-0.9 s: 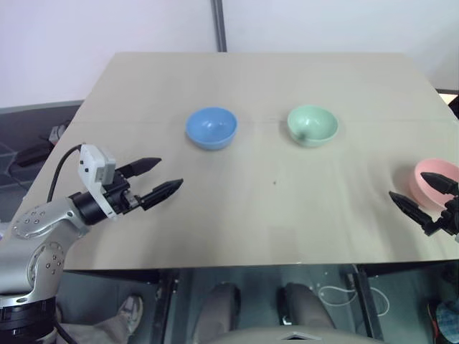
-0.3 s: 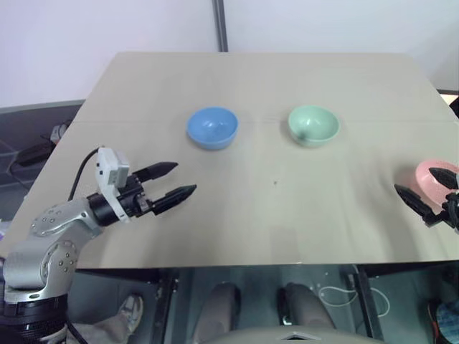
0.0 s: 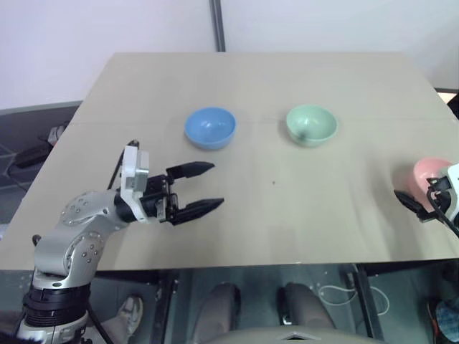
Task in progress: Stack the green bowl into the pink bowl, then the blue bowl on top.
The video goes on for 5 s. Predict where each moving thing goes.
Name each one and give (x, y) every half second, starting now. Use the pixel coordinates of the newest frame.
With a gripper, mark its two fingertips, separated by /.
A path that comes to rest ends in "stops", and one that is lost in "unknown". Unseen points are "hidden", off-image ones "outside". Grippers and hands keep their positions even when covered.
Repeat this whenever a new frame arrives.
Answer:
pink bowl: (436, 183) (404, 167) (335, 166) (319, 165) (308, 163) (306, 164) (309, 165) stops
green bowl: (313, 125) (309, 124) (312, 124) (313, 122) (316, 113) (316, 119) (313, 147) (311, 161) stops
blue bowl: (212, 128) (207, 128) (211, 127) (212, 126) (206, 125) (208, 124) (211, 123) (211, 123) (214, 120) (305, 114) (322, 124)
left gripper: (215, 166)/(224, 199) (211, 166)/(221, 198) (197, 169)/(211, 197) (196, 170)/(210, 196) (196, 176)/(212, 203) (194, 174)/(213, 199) (187, 154)/(211, 177) (198, 131)/(216, 154) (214, 133)/(216, 145) (298, 145)/(303, 155) (309, 150)/(312, 160)
right gripper: (394, 191)/(426, 179) (375, 181)/(396, 176) (306, 192)/(322, 178) (291, 140)/(310, 126) (293, 124)/(305, 111) (294, 139)/(306, 129) (293, 157)/(307, 143) (294, 163)/(309, 144) (304, 166)/(321, 147) (340, 161)/(362, 145) (364, 200)/(396, 180)

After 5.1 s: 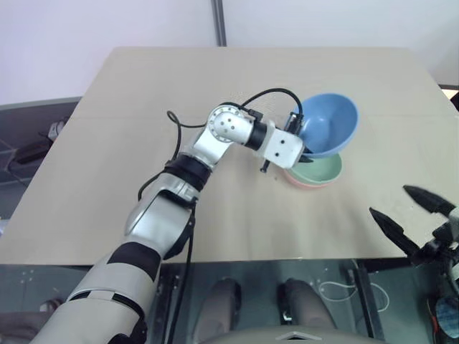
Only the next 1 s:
blue bowl: (325, 125) (318, 133) (316, 153)
left gripper: (311, 150)/(313, 161) (303, 156)/(306, 166) (315, 156)/(304, 173)
right gripper: (369, 208)/(403, 186) (378, 208)/(420, 181) (382, 215)/(425, 187)

